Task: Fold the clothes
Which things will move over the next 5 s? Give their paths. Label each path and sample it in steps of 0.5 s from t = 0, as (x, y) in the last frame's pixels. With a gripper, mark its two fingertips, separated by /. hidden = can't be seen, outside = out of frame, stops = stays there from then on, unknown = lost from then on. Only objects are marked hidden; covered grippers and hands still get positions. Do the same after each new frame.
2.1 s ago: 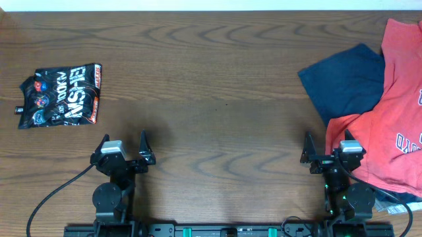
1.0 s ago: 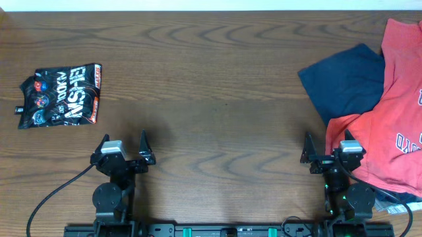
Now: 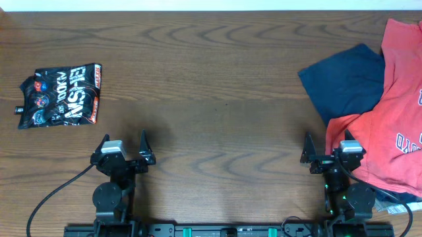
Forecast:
red soccer T-shirt: (392, 117) (392, 117) (392, 117) (392, 117) (391, 117) (391, 111) (379, 90) (357, 94) (345, 101) stops
robot's left gripper: (110, 136)/(145, 133) (110, 136)/(145, 133) (113, 141)/(148, 138) (118, 131)/(152, 127) (124, 135)/(155, 130) (124, 135)/(156, 130) stops
robot's right gripper: (307, 133)/(343, 131) (307, 132)/(343, 131) (319, 131)/(355, 135) (331, 118)/(365, 129) (359, 138)/(359, 138) (371, 109)/(371, 109) (341, 76)/(341, 76) (239, 97)/(239, 96) (244, 107)/(261, 105) (287, 141)/(315, 145) (291, 136)/(292, 136)

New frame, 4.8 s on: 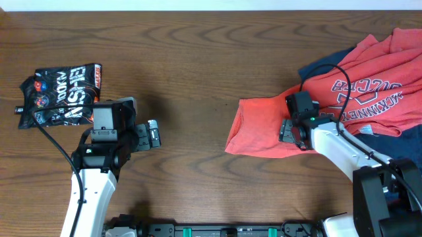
red soccer T-shirt: (345, 101) (347, 98) (319, 98) (300, 100) (300, 100) (301, 100) (260, 88) (202, 82) (202, 82) (201, 82) (197, 87)
robot's left gripper: (126, 133)/(158, 128) (126, 133)/(158, 129) (126, 133)/(158, 128) (137, 130)/(166, 125) (172, 133)/(197, 125) (206, 135)/(220, 130) (142, 70)/(143, 69) (151, 111)/(175, 95) (219, 130)/(242, 120) (230, 118)/(233, 117) (200, 151)/(201, 150)
robot's right gripper: (286, 133)/(309, 137) (284, 130)/(284, 130) (222, 95)/(222, 95) (227, 102)/(245, 98) (309, 107)/(335, 115) (320, 110)/(347, 121) (320, 112)/(347, 121) (320, 112)/(347, 122) (319, 112)/(347, 122) stops

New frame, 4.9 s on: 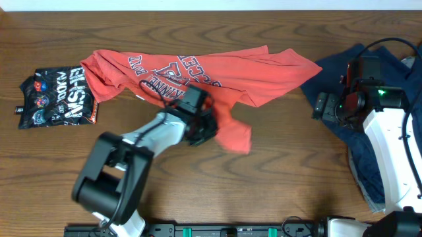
red soccer T-shirt: (200, 84) (185, 99) (186, 103) stops
navy blue garment: (373, 111) (373, 111) (373, 111) (374, 111) (376, 112) (377, 113) (384, 118) (390, 123) stops
robot's left gripper: (213, 136)/(214, 136) (143, 162)/(143, 161) (130, 166)/(130, 166) (130, 167)/(130, 167) (130, 166)/(130, 166) (129, 165)/(130, 164) stops
robot's right gripper: (317, 111)/(349, 121) (305, 117)/(335, 126) (309, 126)/(331, 134) (339, 119)/(356, 134) (305, 104)/(319, 108) (311, 96)/(311, 96) (365, 94)/(367, 96) (359, 86)/(367, 94) (305, 106)/(322, 116) (287, 112)/(305, 123) (294, 113)/(297, 116)

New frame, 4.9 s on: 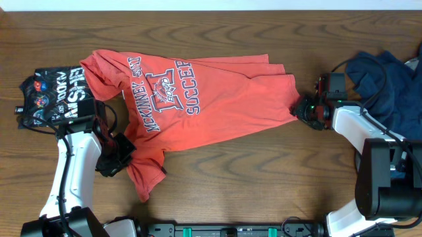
red soccer T-shirt: (187, 104) (191, 109) (196, 114) (203, 109) (222, 67) (232, 30) (236, 30) (236, 80) (236, 96) (234, 103) (233, 106)
robot's left gripper: (129, 163)/(130, 162) (129, 166)/(130, 165) (131, 172)/(131, 172) (132, 148)/(133, 147) (139, 37)/(140, 37) outside (125, 38)/(126, 38) (139, 102)/(139, 102) (149, 155)/(149, 155) (144, 160)/(145, 160) (129, 160)/(130, 159)
robot's right gripper: (292, 110)/(300, 116) (302, 134)/(302, 134) (338, 156)/(338, 156) (330, 119)/(330, 119) (336, 37)/(336, 37) outside (381, 45)/(381, 45) (360, 102)/(360, 102) (332, 146)/(332, 146) (342, 150)/(342, 150) (359, 152)/(359, 152)

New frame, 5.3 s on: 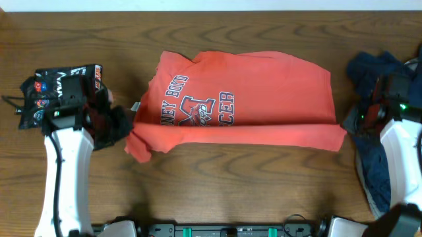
red soccer T-shirt: (233, 103) (233, 101) (233, 101) (233, 101) (233, 101) (232, 104) (230, 111) (232, 112) (234, 112) stops
robot's left gripper: (129, 127)/(129, 127) (141, 111)/(141, 110) (133, 110)/(146, 101) (129, 147)/(144, 137) (131, 145)/(142, 139) (123, 148)/(124, 147) (114, 161)/(118, 159) (97, 146)/(110, 141) (91, 145)/(114, 136) (87, 152)/(114, 141) (104, 150)/(132, 138)
robot's right gripper: (353, 127)/(353, 127) (339, 106)/(339, 106) (333, 104)/(343, 110) (329, 125)/(333, 127) (328, 130)/(330, 131) (332, 132)/(332, 132) (339, 137)/(339, 137) (339, 138)/(340, 138) (342, 138)/(343, 139) stops

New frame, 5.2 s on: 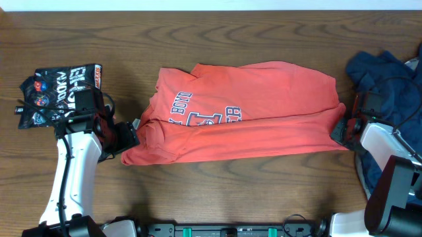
robot's left gripper: (112, 150)/(135, 139) (151, 141)/(164, 136) (165, 143)/(167, 142) (154, 142)/(168, 138) (157, 143)/(166, 141) (172, 119)/(172, 118) (159, 121)/(160, 121) (140, 143)/(144, 141) (131, 117)/(147, 112) (150, 122)/(162, 118) (151, 140)/(163, 137)
robot's right gripper: (344, 139)/(346, 140) (344, 139)/(346, 141) (344, 139)/(346, 141) (344, 139)/(346, 141) (344, 139)/(346, 141) (344, 139)/(346, 141) (344, 139)/(346, 141) (344, 139)/(346, 141) (337, 142)/(340, 144) (330, 111)/(337, 113) (322, 133)/(330, 135)

